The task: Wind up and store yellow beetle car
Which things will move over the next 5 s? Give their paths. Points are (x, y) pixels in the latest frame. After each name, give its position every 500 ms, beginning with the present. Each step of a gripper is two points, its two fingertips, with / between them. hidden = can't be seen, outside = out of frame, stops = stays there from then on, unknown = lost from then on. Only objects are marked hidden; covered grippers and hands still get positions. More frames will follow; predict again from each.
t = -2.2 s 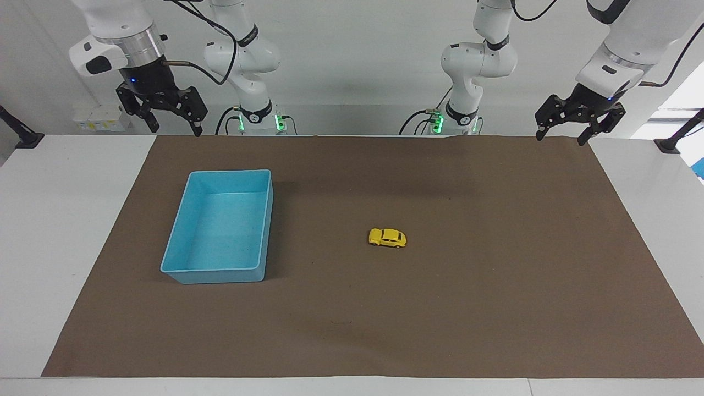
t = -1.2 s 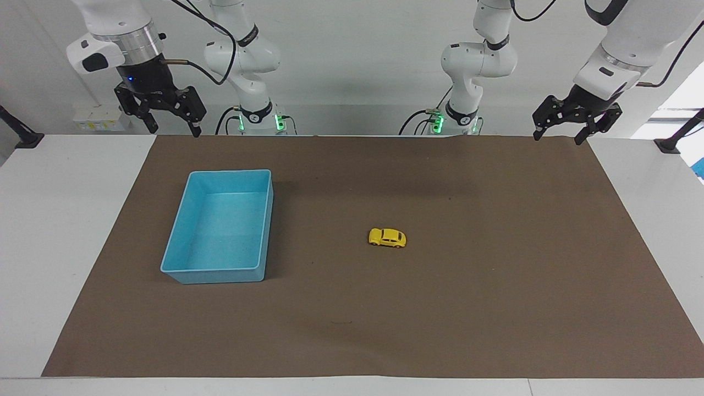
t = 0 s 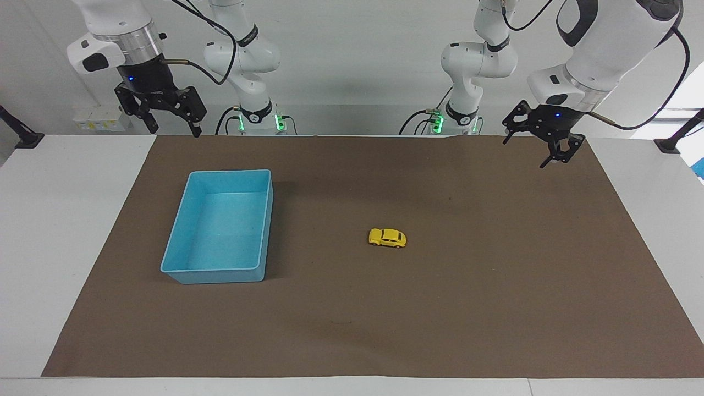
yellow beetle toy car: (387, 238) (387, 238) (387, 238) (387, 238) (387, 238) (387, 238) (389, 236) (393, 236) (406, 238) (419, 240) (431, 242)
robot's left gripper: (508, 143)/(542, 164) (494, 159)/(515, 188) (465, 193)/(472, 223) (423, 212)/(424, 241) (399, 218)/(399, 245) (390, 223)/(390, 248) (388, 226)/(387, 244) (392, 231)/(392, 243) (405, 233)/(406, 245) (420, 235)/(420, 247) (432, 237)/(432, 249)

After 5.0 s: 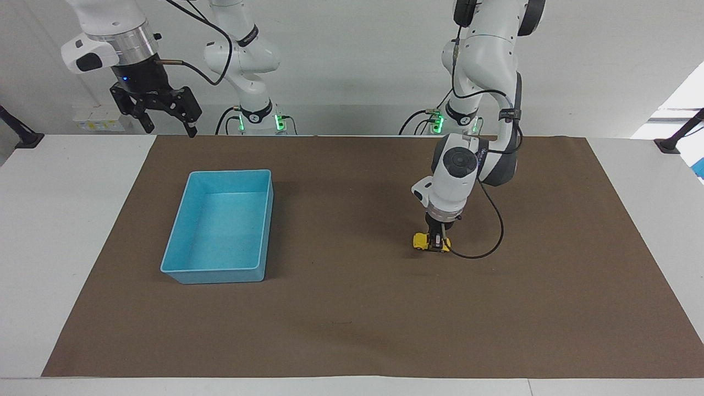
yellow beetle toy car: (431, 242) (436, 243) (379, 234) (291, 220) stops
robot's left gripper: (432, 237)/(433, 249) (438, 236)/(438, 252) (439, 218)/(440, 244) (444, 204)/(461, 229) (489, 192)/(524, 209) (541, 178)/(581, 185) (548, 155)/(587, 160) (551, 153)/(589, 157) (545, 151)/(583, 154) stops
robot's right gripper: (152, 130)/(192, 134) (152, 130)/(192, 134) (152, 130)/(191, 134) (152, 130)/(192, 134) (152, 130)/(191, 134) (153, 130)/(193, 134) (155, 125)/(195, 129) (184, 129)/(225, 116) (218, 143)/(246, 119) (247, 161)/(262, 135) (266, 195)/(275, 168)

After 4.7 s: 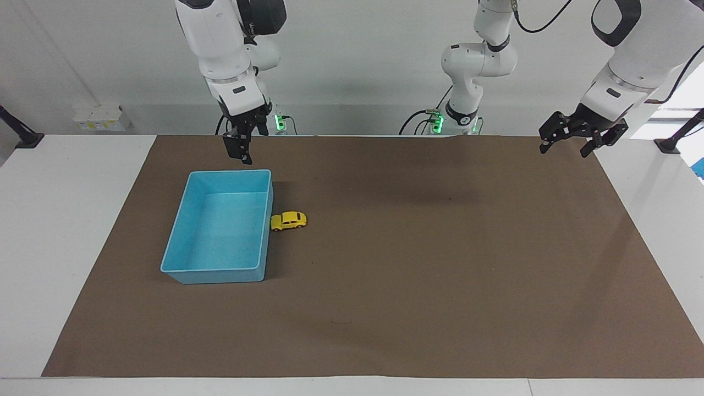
yellow beetle toy car: (288, 221) (288, 221) (288, 221) (288, 221) (288, 221) (289, 221) (297, 225) (304, 227) (305, 227) (286, 218) (265, 215)
robot's right gripper: (254, 171)/(268, 145) (268, 202)/(275, 175) (278, 215)/(283, 190) (281, 226)/(285, 202) (282, 230)/(287, 207) (289, 225)/(291, 215) (304, 230)/(306, 219) (304, 230)/(307, 220) (301, 227)/(304, 216) (286, 221)/(290, 209) (247, 217)/(249, 204)

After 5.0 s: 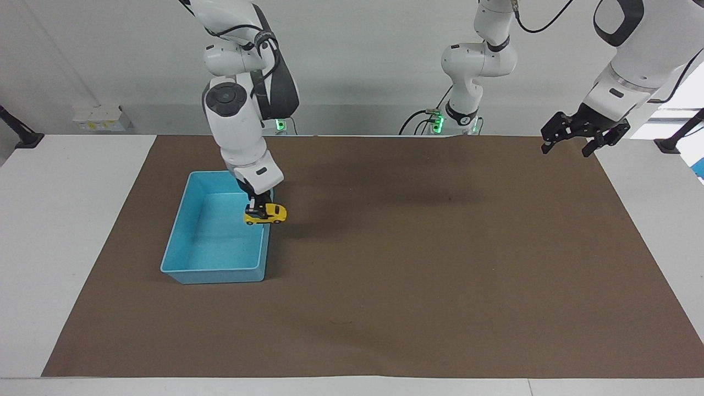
yellow beetle toy car: (265, 215) (236, 215) (230, 217) (233, 223) stops
robot's right gripper: (246, 217)/(248, 204) (220, 218)/(223, 205) (228, 220)/(230, 208) (232, 226)/(234, 215) (232, 232)/(235, 215) (223, 232)/(231, 205) (214, 219)/(230, 191) (210, 187)/(240, 167) (181, 170)/(218, 159) (183, 162)/(221, 160) (178, 162)/(216, 160)

